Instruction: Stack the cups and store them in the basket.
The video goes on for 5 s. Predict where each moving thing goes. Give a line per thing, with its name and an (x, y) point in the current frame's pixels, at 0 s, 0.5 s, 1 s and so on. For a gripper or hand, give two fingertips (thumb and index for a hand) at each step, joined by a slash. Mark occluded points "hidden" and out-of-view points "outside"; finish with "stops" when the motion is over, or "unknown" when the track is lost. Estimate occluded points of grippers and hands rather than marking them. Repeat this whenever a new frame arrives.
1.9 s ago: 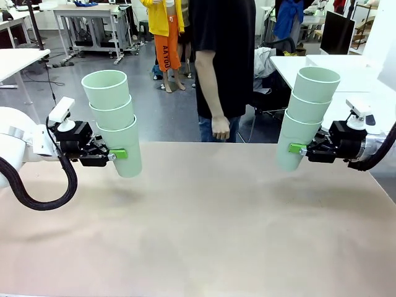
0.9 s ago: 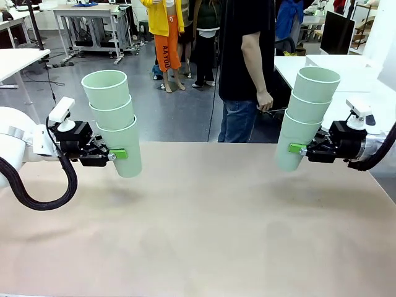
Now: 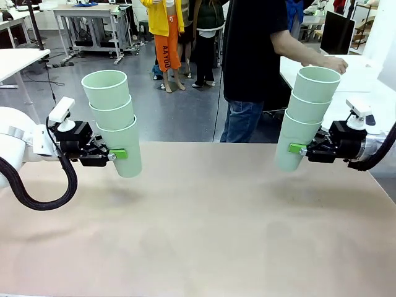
white plastic basket: (341, 73) (340, 72) (323, 56) (318, 51) (305, 58) (288, 72) (266, 87) (228, 105) (214, 126) (213, 138) (215, 142)
hand on the left: (343, 68)/(345, 72) (369, 60)/(373, 64) (353, 55)/(353, 66) (331, 48)/(328, 58) (299, 49)/(297, 60) (262, 56)/(263, 67) (223, 65)/(224, 77) (176, 85)/(169, 92) (156, 100)/(146, 105) (151, 109)/(140, 114) (152, 114)/(140, 119)
hand on the right: (308, 63)/(305, 66) (309, 59)/(308, 65) (300, 43)/(293, 45) (301, 32)/(296, 36) (301, 35)/(298, 40) (301, 48)/(298, 54) (295, 61)/(293, 69) (267, 77)/(273, 91) (264, 94)/(272, 105) (267, 104)/(276, 112) (269, 108)/(278, 115)

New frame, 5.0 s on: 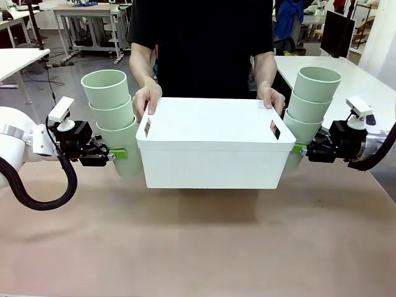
stack of green cups: (114, 123) (114, 123) (114, 123) (114, 123) (113, 119) (118, 82) (160, 72) (192, 94) (208, 123) (209, 141) (208, 154)
hand on the left: (152, 114)/(140, 119) (151, 116)/(140, 121) (150, 117)/(141, 124) (150, 119)/(142, 125) (150, 121)/(142, 127) (151, 122)/(143, 128) (151, 122)/(143, 129) stops
hand on the right: (269, 108)/(278, 115) (272, 110)/(279, 118) (275, 111)/(281, 118) (276, 107)/(282, 114) stops
robot's left gripper: (127, 153)/(136, 134) (127, 153)/(136, 134) (127, 153)/(136, 134) (127, 153)/(136, 134) (126, 151)/(135, 132) (119, 113)/(129, 97) (148, 108)/(157, 91) (177, 126)/(184, 109) (196, 145)/(199, 128) (197, 160)/(196, 143) (196, 169)/(196, 151)

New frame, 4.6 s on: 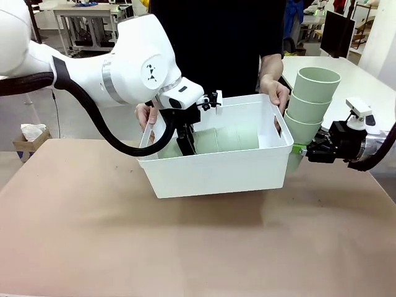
stack of green cups: (209, 144) (207, 156) (206, 168) (202, 170) (202, 166) (198, 166) (195, 166) (196, 166) (196, 166) (198, 168) (199, 168)
stack of green cups: (306, 118) (306, 118) (306, 118) (306, 118) (306, 118) (306, 118) (306, 118) (306, 118) (306, 109) (298, 74) (262, 68)
white plastic basket: (216, 145) (215, 147) (214, 148) (211, 147) (210, 143) (205, 142) (200, 141) (199, 140) (199, 139) (201, 141) (202, 142)
hand on the left: (152, 124)/(144, 129) (152, 125)/(145, 130) (153, 127)/(146, 132) (150, 123)/(143, 129) (148, 112)/(139, 119) (146, 103)/(136, 112) (144, 96)/(135, 106) (147, 91)/(139, 103) (148, 88)/(139, 101) stops
hand on the right: (275, 104)/(282, 111) (274, 106)/(280, 114) (273, 109)/(278, 117) (271, 111)/(275, 119) (272, 109)/(277, 116) (269, 115)/(273, 122) (266, 121)/(270, 128) (265, 125)/(268, 132) (266, 126)/(268, 133) (269, 124)/(271, 133) (270, 125)/(271, 134)
robot's left gripper: (196, 163)/(196, 146) (196, 170)/(196, 151) (196, 165)/(196, 146) (192, 129)/(194, 112) (119, 88)/(133, 75) (89, 96)/(105, 83) stops
robot's right gripper: (283, 132)/(288, 146) (283, 132)/(288, 146) (283, 132)/(288, 146) (283, 132)/(288, 146) (283, 132)/(288, 146) (283, 132)/(288, 146) (283, 132)/(288, 146) (283, 132)/(288, 146) (287, 126)/(292, 141) (288, 92)/(290, 105) (258, 90)/(257, 105)

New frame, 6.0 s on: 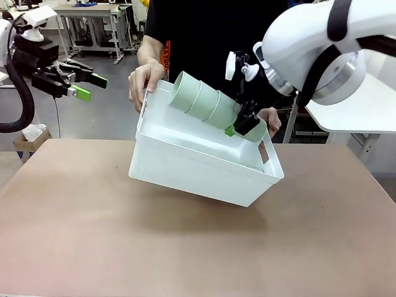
stack of green cups: (202, 170) (209, 169) (216, 169) (217, 169) (217, 172) hidden hidden hidden hidden hidden hidden
stack of green cups: (217, 107) (221, 121) (223, 129) (222, 133) (218, 142) (218, 148) (220, 147) (219, 143) (217, 139) (218, 135) (222, 128)
white plastic basket: (203, 144) (208, 144) (215, 145) (216, 145) (215, 147) (215, 148) (213, 146) (209, 143) (206, 138) (206, 135) (211, 128)
hand on the left: (151, 92)/(142, 104) (151, 94)/(143, 106) (156, 96)/(148, 108) (157, 96)/(148, 108) (157, 100)/(149, 112) (155, 102)/(148, 114) (152, 105)/(144, 114) (148, 107)/(140, 115) (145, 104)/(137, 112) (145, 99)/(138, 107) (151, 93)/(144, 102)
hand on the right: (271, 126)/(272, 135) (275, 124)/(274, 134) (280, 123)/(279, 134) (281, 124)/(279, 134) (278, 127)/(277, 137) (276, 125)/(277, 135) (273, 119)/(277, 129) (266, 112)/(275, 121) (263, 107)/(273, 115) (265, 103)/(273, 112) (267, 97)/(275, 105)
robot's right gripper: (229, 116)/(226, 134) (234, 127)/(232, 146) (234, 133)/(233, 152) (233, 136)/(232, 156) (235, 131)/(234, 154) (245, 117)/(242, 140) (259, 99)/(253, 117) (285, 82)/(278, 95) (321, 89)/(317, 101) (323, 91)/(320, 104) (323, 91)/(320, 103)

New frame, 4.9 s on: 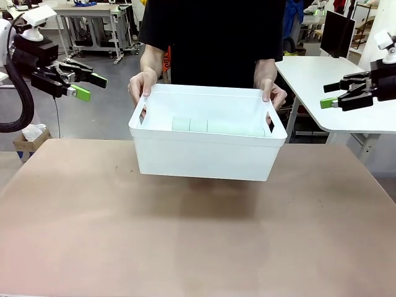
stack of green cups: (218, 132) (235, 115) (252, 99) hidden hidden hidden hidden hidden hidden hidden (337, 74)
white plastic basket: (207, 132) (229, 115) (250, 99) (278, 78) (305, 57) (321, 51) (334, 53) (341, 64) (342, 73) stops
hand on the left: (146, 95)/(138, 103) (171, 85)/(168, 95) (196, 75)/(197, 86) (238, 63)/(242, 72) (285, 50)/(289, 57) (315, 46)/(319, 53) (338, 47)/(341, 55) (346, 60)/(349, 67) (348, 70)/(350, 77) (339, 78)/(339, 84) (302, 95)/(299, 101)
hand on the right: (265, 100)/(274, 109) (272, 84)/(279, 89) (278, 67)/(284, 69) (290, 48)/(293, 49) (298, 30)/(298, 33) (305, 26)/(303, 30) (313, 30)/(311, 34) (319, 43)/(316, 46) (322, 52)/(319, 55) (313, 55)/(310, 60) (298, 58)/(295, 62)

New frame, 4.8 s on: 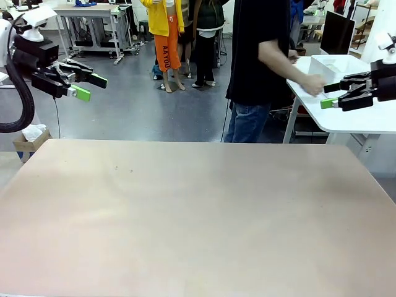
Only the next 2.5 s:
hand on the left: (324, 85)/(321, 92) (276, 106)/(273, 111) (257, 116)/(254, 121) (254, 114)/(250, 119) stops

